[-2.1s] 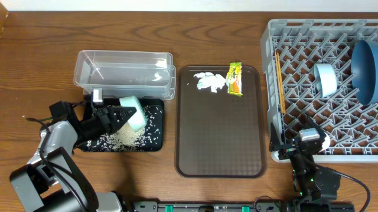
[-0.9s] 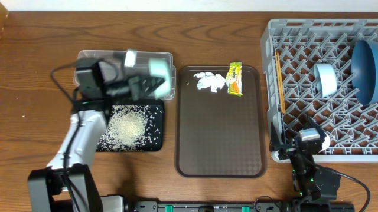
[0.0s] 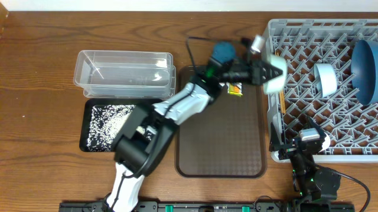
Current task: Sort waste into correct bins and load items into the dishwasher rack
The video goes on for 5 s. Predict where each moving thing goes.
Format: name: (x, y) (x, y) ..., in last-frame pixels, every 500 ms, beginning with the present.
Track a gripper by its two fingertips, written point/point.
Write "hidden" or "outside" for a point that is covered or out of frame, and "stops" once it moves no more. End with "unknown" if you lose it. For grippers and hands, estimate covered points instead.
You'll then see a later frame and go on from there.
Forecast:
mint green bowl: (275, 75) (289, 84) (291, 88) (287, 91) stops
crumpled white napkin: (210, 81) (210, 81) (210, 81) (210, 81) (210, 81) (211, 81) (211, 81) (211, 81) hidden hidden (140, 79)
robot's left gripper: (285, 72)/(285, 72) (301, 82)/(301, 82) (301, 85)/(301, 85) (291, 82)/(297, 80) (272, 78)/(280, 72) (236, 80)/(253, 74) (197, 71)/(219, 79) (208, 84)/(209, 85) (170, 61)/(171, 61) (161, 53)/(183, 56) (219, 74)/(237, 84)

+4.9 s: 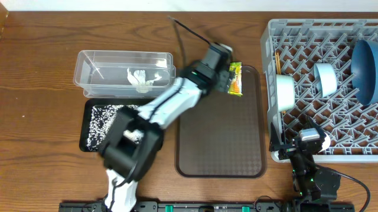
yellow snack wrapper: (234, 79) hidden hidden (235, 89) (189, 65) (156, 62) (152, 69) stops
robot's left gripper: (215, 69)/(234, 78) (231, 86)/(244, 94) (232, 91)/(244, 98) (231, 100)/(232, 101) (175, 63)/(176, 63) (137, 71)/(152, 71) (105, 81)/(135, 79) (94, 99)/(129, 96) (93, 99)/(130, 96) (91, 99)/(128, 96) (96, 90)/(132, 86)

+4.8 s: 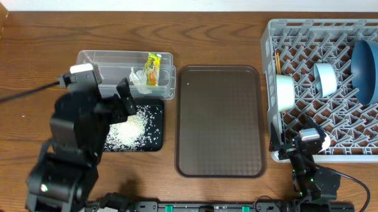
robot's left gripper: (91, 84)/(129, 80) (99, 111)/(132, 109) (108, 127)/(138, 126) (116, 122)/(144, 121) stops

